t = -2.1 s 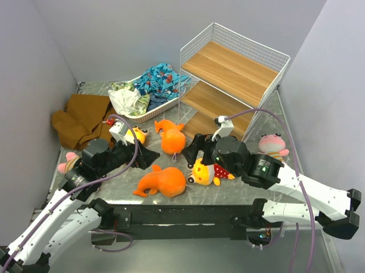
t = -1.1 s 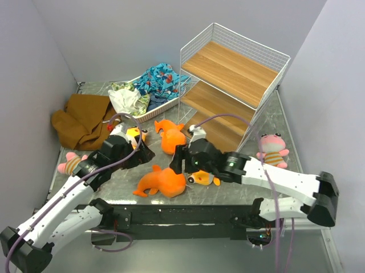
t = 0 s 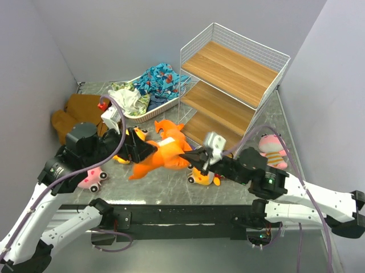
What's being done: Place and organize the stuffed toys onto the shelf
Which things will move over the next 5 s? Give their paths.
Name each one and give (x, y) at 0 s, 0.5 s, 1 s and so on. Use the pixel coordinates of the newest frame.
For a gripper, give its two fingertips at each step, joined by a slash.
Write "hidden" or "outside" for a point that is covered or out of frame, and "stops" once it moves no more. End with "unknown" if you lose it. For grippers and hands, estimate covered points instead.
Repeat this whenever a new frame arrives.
orange shark plush: (164, 156) (170, 155) (169, 129) (170, 100) (190, 60) (207, 47) (215, 46) (217, 52) stops
robot's left gripper: (141, 141)/(156, 147) (153, 152)/(158, 166) (157, 157)/(157, 157) (156, 104)/(156, 104) (173, 62)/(173, 62) (200, 58)/(200, 58) (205, 52)/(214, 59) (199, 48)/(219, 61) (167, 69)/(192, 78) (137, 144)/(156, 142) (148, 139)/(165, 135)
robot's right gripper: (179, 153)/(179, 153) (186, 152)/(186, 152) (189, 147)/(189, 147) (204, 146)/(219, 117) (214, 148)/(227, 118) (211, 152)/(224, 121) (210, 151)/(223, 122) (212, 151)/(225, 121) (204, 139)/(219, 119) (178, 162)/(191, 152) (182, 161)/(195, 150)

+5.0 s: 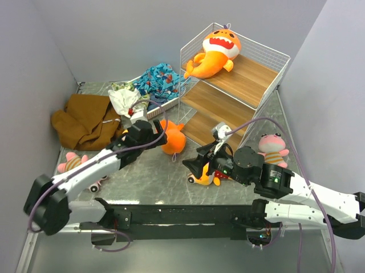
orange shark plush: (172, 137) (169, 140) (165, 145) (166, 143) (167, 142) (166, 145) (167, 147) (168, 135) (184, 103) (218, 74) (242, 61)
robot's left gripper: (149, 139)/(166, 135) (168, 139)/(170, 138) (160, 150)/(160, 150) (156, 151)/(156, 151) (155, 153)/(155, 153) (155, 158)/(155, 158) (154, 159)/(154, 159) (154, 157)/(156, 162) (150, 149)/(162, 163) stops
robot's right gripper: (183, 160)/(195, 150) (184, 160)/(196, 150) (183, 160)/(194, 154) (169, 144)/(182, 139) (169, 125)/(185, 121) (167, 131)/(171, 130) (166, 126)/(180, 122) (170, 127)/(170, 127) (182, 88)/(182, 88) (224, 52)/(224, 52) (237, 59)/(237, 59)

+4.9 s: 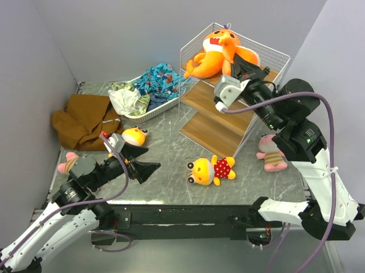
orange shark plush: (240, 58) (251, 68) (251, 70) (250, 73) (249, 74) (250, 74) (253, 71) stops
robot's left gripper: (148, 149)/(160, 163) (149, 149)/(161, 163) (150, 150)/(161, 164) (151, 150)/(162, 164) (151, 150)/(162, 164) (151, 150)/(162, 164) (151, 150)/(162, 164) (141, 143)/(158, 148) (115, 153)/(130, 140) (113, 156)/(125, 143) (129, 154)/(129, 154)
robot's right gripper: (232, 55)/(232, 55) (236, 73)/(236, 73) (232, 90)/(237, 78) (230, 96)/(241, 79) (222, 99)/(235, 79) (225, 100)/(236, 82) (230, 92)/(238, 78) (226, 97)/(243, 75) (181, 120)/(194, 102) (162, 164)/(171, 149) (163, 166)/(173, 152)

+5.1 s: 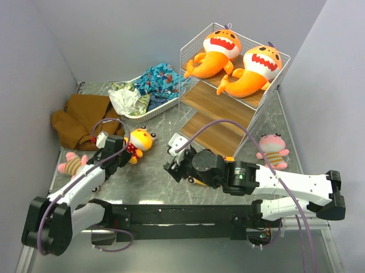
yellow plush in red polka-dot dress: (137, 144) (153, 155) (152, 155) (153, 153) (156, 151) (171, 142) (182, 120) (186, 112) (187, 110) (188, 107) (190, 100)
robot's left gripper: (130, 155)/(130, 155) (135, 169)/(147, 159) (103, 142)/(116, 127) (90, 153)/(102, 136) (89, 151)/(101, 135) stops
robot's right gripper: (164, 165)/(173, 152) (164, 160)/(175, 149) (145, 169)/(156, 160) (130, 171)/(138, 160) (142, 165)/(143, 164) (155, 149)/(155, 149) (172, 127)/(172, 127) (179, 115)/(179, 115) stops

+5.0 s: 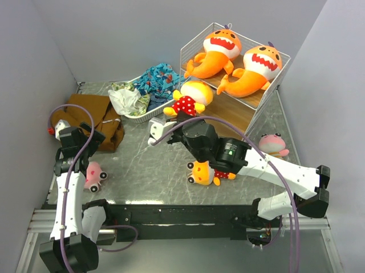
yellow plush in red polka-dot dress: (190, 100) (194, 98) (198, 95) (199, 92) (202, 90) (203, 90) (201, 92) stops
yellow plush in red polka-dot dress: (210, 171) (210, 171) (210, 171) (210, 171) (210, 171) (210, 171) (210, 171) (210, 171) (209, 170) (202, 170) (161, 165)
robot's right gripper: (179, 112)/(179, 112) (187, 109)/(187, 109) (189, 105)/(189, 105) (192, 99)/(192, 99) (191, 101)/(193, 96) (191, 103)/(194, 95) (186, 114)/(191, 101) (172, 151)/(180, 142) (187, 174)/(200, 168) (194, 173)/(194, 173) (153, 158)/(153, 158)

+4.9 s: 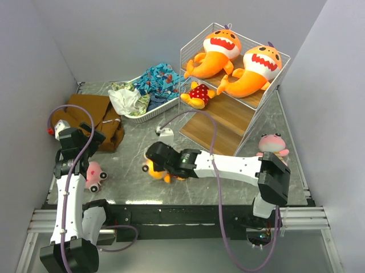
yellow plush in red polka-dot dress: (163, 168) (157, 161) (156, 160) (156, 160) (156, 160) (155, 158) (150, 163) (145, 170) (144, 173) (145, 172) (155, 165)
robot's right gripper: (156, 162)/(156, 162) (146, 142)/(154, 144) (156, 158)/(160, 145) (177, 169)/(173, 157) (177, 167)/(171, 158) (171, 162)/(171, 161) (158, 179)/(158, 179) (158, 196)/(159, 181) (156, 200)/(152, 185) (152, 196)/(149, 186) (154, 176)/(154, 176)

